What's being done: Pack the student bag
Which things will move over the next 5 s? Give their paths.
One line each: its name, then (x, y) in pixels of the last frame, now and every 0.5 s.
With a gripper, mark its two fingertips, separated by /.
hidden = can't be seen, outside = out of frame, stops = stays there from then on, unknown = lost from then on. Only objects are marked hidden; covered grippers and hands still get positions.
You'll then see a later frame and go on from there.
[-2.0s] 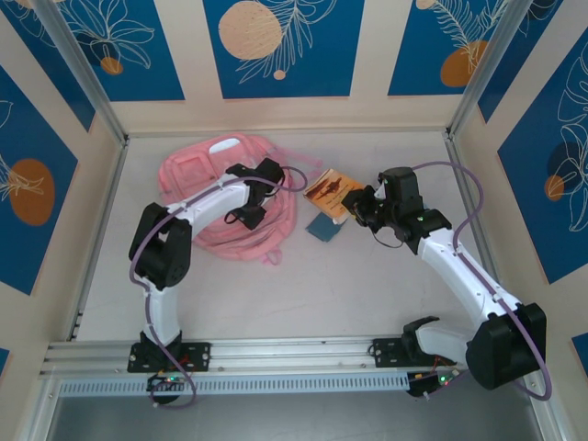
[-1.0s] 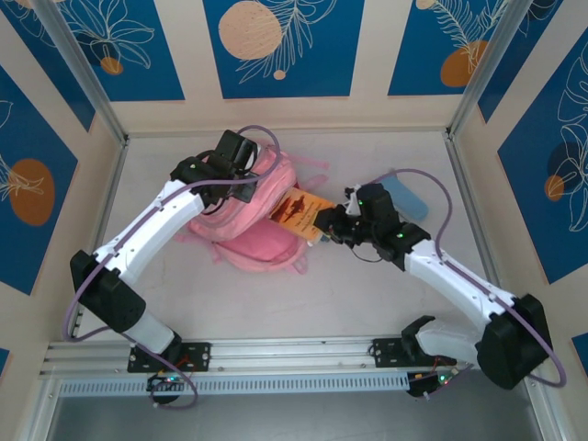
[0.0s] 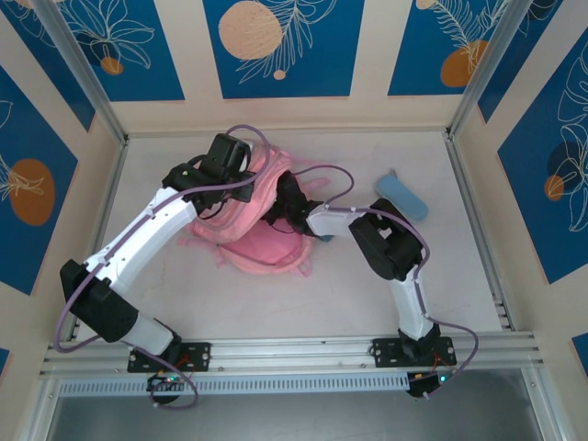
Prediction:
pink backpack: (252, 210) (251, 209) (248, 207) (246, 204) (245, 203) (246, 203) (247, 202) (249, 201) (250, 199) stops
dark teal wallet: (325, 224) (328, 223) (332, 220) (333, 220) (333, 220) (333, 220) (334, 220) (335, 219) (337, 215) (339, 212) (340, 210)
robot's left gripper: (242, 181)/(242, 181) (241, 180)/(241, 180) (260, 189)/(262, 190) (233, 201)/(255, 200) (197, 255)/(224, 251) (198, 260)/(224, 256) (215, 259)/(232, 258) (227, 256)/(235, 256) (230, 245)/(240, 247) (240, 243)/(245, 243) (240, 244)/(240, 244)
robot's right gripper: (245, 198)/(248, 203) (258, 200)/(269, 216) (304, 228)/(316, 242) (311, 221)/(330, 233) (279, 217)/(292, 224) (274, 224)/(280, 227) (270, 206)/(271, 207) (268, 195)/(269, 195) (270, 182)/(270, 183) stops

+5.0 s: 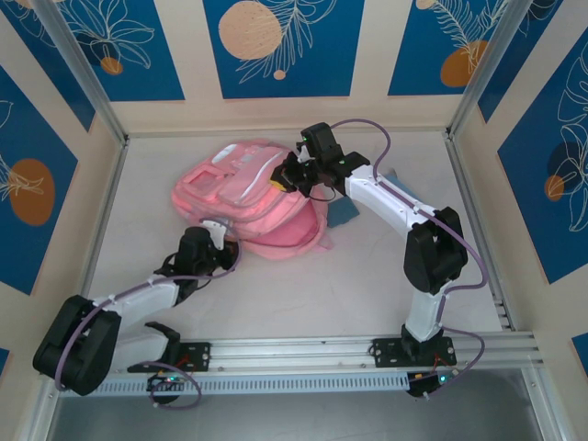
pink backpack: (253, 198) (254, 197) (249, 197) (249, 197) (249, 196) (248, 194) (241, 195) (234, 195) stops
robot's left gripper: (240, 244)/(240, 244) (243, 249)/(243, 249) (240, 255)/(248, 257) (230, 251)/(245, 252) (243, 242)/(246, 243) (243, 244)/(243, 244) (252, 250)/(252, 250) (274, 243)/(274, 243) (276, 241)/(284, 242) (249, 233)/(269, 230) (220, 236)/(241, 227)
robot's right gripper: (272, 180)/(272, 181) (267, 179)/(268, 180) (263, 184)/(263, 184) (264, 183)/(264, 184) (265, 183)/(265, 183) (265, 182)/(266, 182) (255, 186)/(256, 187) (252, 193)/(252, 194) (279, 193)/(291, 203) (309, 226)/(324, 230) (275, 261)/(290, 257)

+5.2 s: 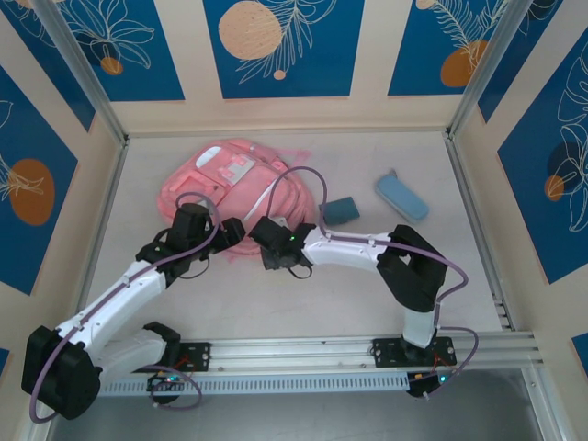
robot's left gripper: (217, 238)/(239, 228) (215, 240)/(237, 230) (215, 241)/(237, 230) (214, 252)/(234, 239) (229, 255)/(240, 244) (233, 248)/(233, 248) (235, 244)/(235, 244) (237, 242)/(237, 242) (232, 243)/(232, 243) (233, 235)/(233, 235) (233, 235)/(233, 235)
robot's right gripper: (271, 257)/(284, 253) (277, 254)/(284, 252) (279, 252)/(286, 249) (276, 254)/(278, 253) (255, 259)/(256, 258) (263, 258)/(264, 258) (270, 250)/(271, 250) (274, 245)/(280, 244) (277, 247)/(293, 240) (262, 250)/(275, 243) (265, 241)/(267, 240)

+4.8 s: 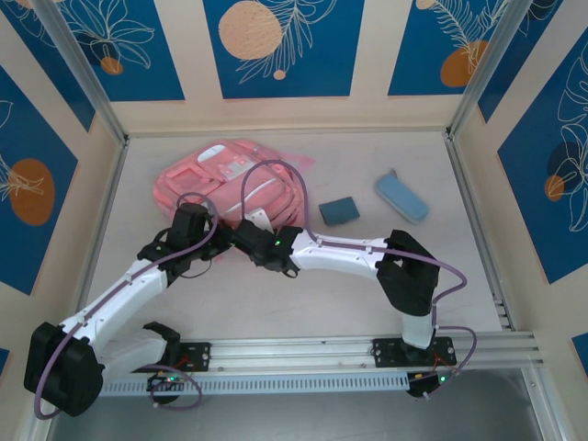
pink backpack: (230, 195) (230, 195) (230, 195) (226, 196) (220, 198) (214, 199) (214, 201) (214, 202) (213, 204) (209, 208) (207, 209)
robot's left gripper: (233, 235)/(233, 235) (233, 235)/(233, 235) (232, 236)/(232, 236) (227, 243)/(227, 243) (191, 255)/(206, 245) (196, 254)/(210, 239) (204, 255)/(211, 247) (208, 252)/(209, 252) (190, 260)/(200, 252) (177, 259)/(193, 243) (190, 263)/(197, 255)
robot's right gripper: (263, 243)/(271, 239) (264, 243)/(268, 241) (267, 240)/(267, 240) (287, 239)/(288, 238) (249, 254)/(249, 253) (227, 255)/(228, 254) (228, 259)/(229, 259) (259, 246)/(260, 246) (253, 249)/(254, 249) (217, 252)/(217, 252) (219, 260)/(220, 260)

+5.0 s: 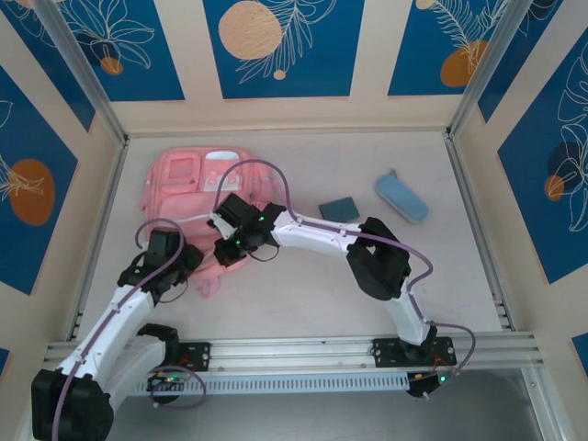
pink backpack: (207, 209) (208, 209) (208, 209) (218, 213) (235, 220) (239, 222) (239, 222) (240, 225) (241, 230) stops
robot's left gripper: (190, 263)/(197, 255) (192, 262)/(192, 262) (191, 264)/(191, 264) (183, 266)/(196, 256) (182, 241)/(202, 233) (223, 227)/(246, 229) (249, 223)/(267, 230) (255, 228)/(255, 228) (244, 220)/(244, 220) stops
robot's right gripper: (219, 260)/(220, 260) (249, 250)/(250, 249) (276, 215)/(276, 215) (282, 215)/(283, 215) (294, 235)/(312, 231) (303, 227)/(332, 227) (319, 226)/(348, 231) (319, 225)/(346, 231) (288, 206)/(308, 207) (274, 217)/(285, 216) (271, 224)/(279, 221)

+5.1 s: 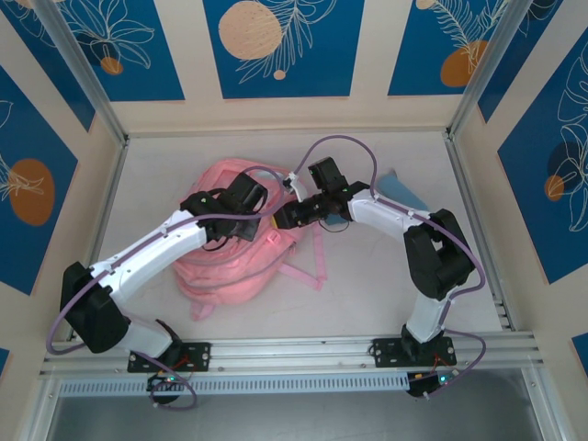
pink backpack: (239, 231) (238, 230) (241, 228) (242, 226) (245, 224) (247, 223) (250, 219) (252, 214) (254, 209) (256, 205) (256, 205)
dark teal wallet: (339, 211) (339, 211) (339, 211) (339, 211) hidden hidden hidden hidden (351, 206) stops
robot's left gripper: (242, 220)/(242, 220) (243, 219)/(243, 219) (248, 219)/(248, 219) (251, 220)/(251, 220) (250, 220)/(250, 220) (253, 214)/(258, 215) (246, 208)/(267, 219) (255, 220)/(267, 233) (260, 223)/(263, 226) (263, 214)/(263, 214) (264, 212)/(264, 212)
robot's right gripper: (272, 224)/(279, 222) (277, 225)/(278, 225) (283, 220)/(283, 220) (285, 226)/(285, 225) (280, 228)/(281, 228) (275, 238)/(275, 238) (301, 213)/(302, 213) (298, 209)/(298, 209) (298, 208)/(298, 208) (286, 230)/(287, 230) (287, 229)/(296, 230)

